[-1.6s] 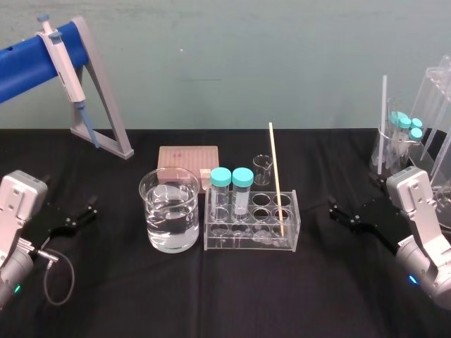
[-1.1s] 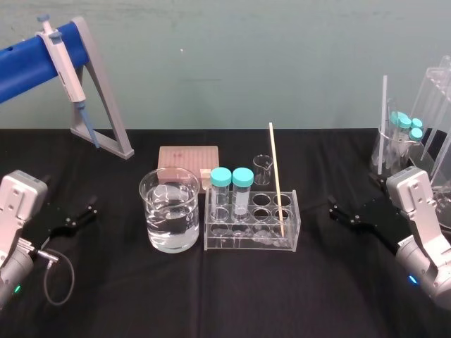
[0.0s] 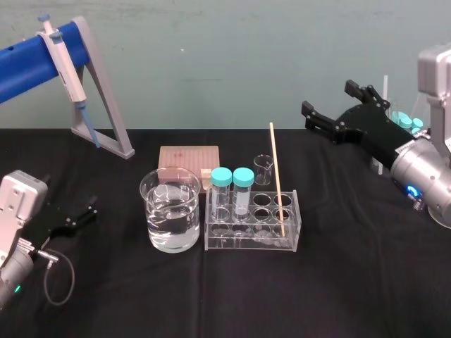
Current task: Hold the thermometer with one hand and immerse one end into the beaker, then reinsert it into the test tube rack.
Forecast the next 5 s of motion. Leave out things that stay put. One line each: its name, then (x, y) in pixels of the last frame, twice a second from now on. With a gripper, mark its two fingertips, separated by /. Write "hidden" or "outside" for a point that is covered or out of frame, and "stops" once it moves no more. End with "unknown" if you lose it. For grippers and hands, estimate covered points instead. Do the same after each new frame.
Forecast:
wooden stick (thermometer): (277, 179) (277, 179) (277, 179) (277, 179) (277, 179) (277, 179) (278, 179) (279, 178) (281, 177) (283, 165) (288, 134)
robot's right gripper: (301, 102)/(342, 84) (276, 112)/(314, 103) (265, 126)/(302, 119) (255, 133)/(292, 127) (250, 139)/(286, 133) (249, 139)/(285, 133) (254, 139)/(280, 134) (263, 137)/(272, 136) (268, 137)/(270, 137) (270, 125)/(273, 125) (283, 86)/(286, 86)

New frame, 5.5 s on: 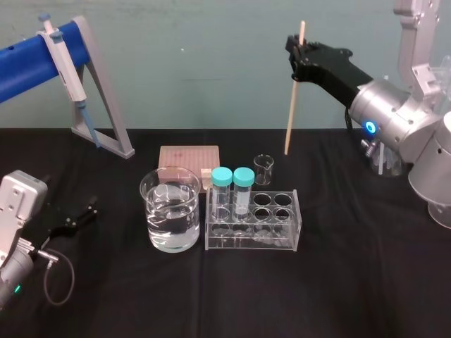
wooden stick (thermometer): (295, 88) (249, 70) (201, 96) (176, 116) (167, 127) (163, 136) (162, 143) (162, 149) (162, 153) stops
robot's right gripper: (288, 39)/(291, 38) (238, 10)/(242, 9) (183, 48)/(186, 47) (151, 71)/(154, 70) (146, 83)/(148, 81) (143, 93)/(146, 91) (141, 105)/(144, 103) (141, 114)/(143, 112) stops

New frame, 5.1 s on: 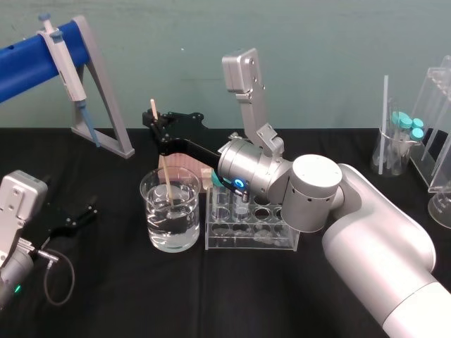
wooden stick (thermometer): (162, 153) (162, 153) (162, 153) (162, 153) (162, 153) (162, 153) (162, 150) (164, 133) (172, 92) (214, 62) (268, 71)
robot's right gripper: (143, 115)/(145, 114) (143, 115)/(145, 114) (143, 115)/(145, 114) (143, 115)/(146, 114) (143, 115)/(145, 114) (143, 115)/(145, 114) (143, 115)/(145, 114) (141, 99)/(143, 98) (151, 47)/(154, 45) outside (265, 5)/(268, 5)

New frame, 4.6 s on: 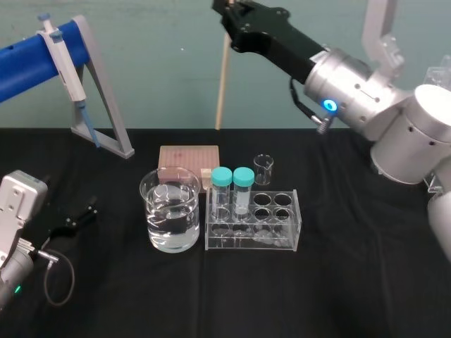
wooden stick (thermometer): (225, 57) (279, 74) (317, 96) (309, 115) (300, 128) (292, 140) (285, 151) (282, 163) (281, 170) (277, 171) (274, 175)
robot's right gripper: outside (278, 14)/(281, 13) (312, 47)/(316, 46) (303, 68)/(306, 67) (288, 85)/(291, 84) (281, 98)/(283, 97) (275, 109)/(277, 108) (273, 124)/(275, 123) (269, 131)/(272, 130) (266, 131)/(274, 128) (257, 133)/(280, 124)

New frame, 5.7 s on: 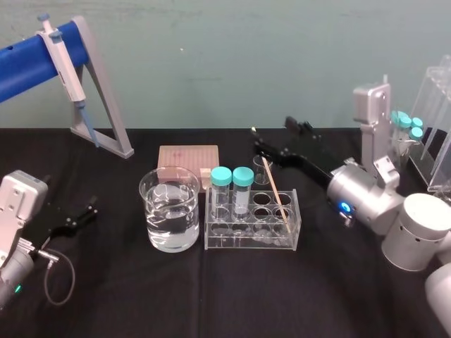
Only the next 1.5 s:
robot's right gripper: (250, 132)/(284, 120) (268, 86)/(308, 80) (305, 104)/(348, 103) (304, 104)/(347, 103)

